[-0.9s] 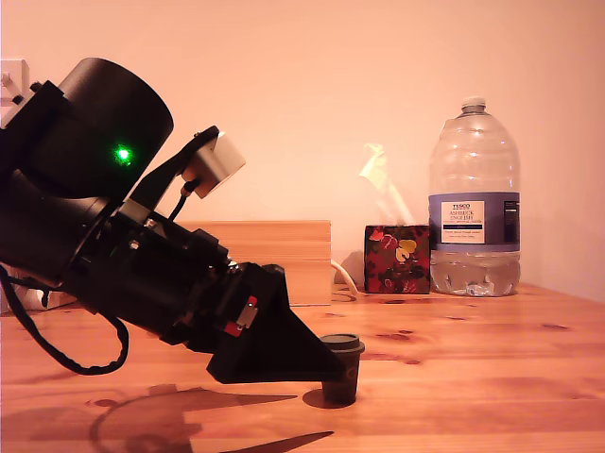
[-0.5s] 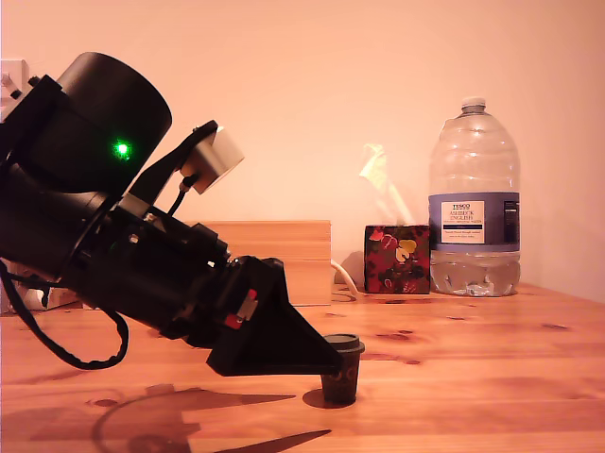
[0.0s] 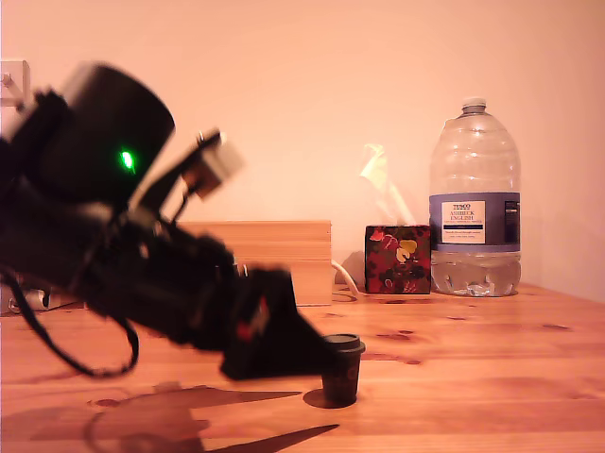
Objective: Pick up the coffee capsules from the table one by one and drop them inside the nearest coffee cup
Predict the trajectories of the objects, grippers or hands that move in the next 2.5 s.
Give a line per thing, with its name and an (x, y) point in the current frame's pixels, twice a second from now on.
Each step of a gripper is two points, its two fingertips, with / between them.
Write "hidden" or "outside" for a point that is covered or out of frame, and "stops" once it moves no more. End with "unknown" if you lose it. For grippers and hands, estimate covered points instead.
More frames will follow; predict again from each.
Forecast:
small dark coffee capsule: (341, 369) (341, 369) (341, 369) (342, 369) (313, 320) (236, 235)
black robot gripper: (338, 363)/(308, 340) (357, 387)/(320, 360) (375, 395)/(337, 367) (366, 394)/(344, 376) (331, 342)/(319, 331) (253, 257)/(244, 250)

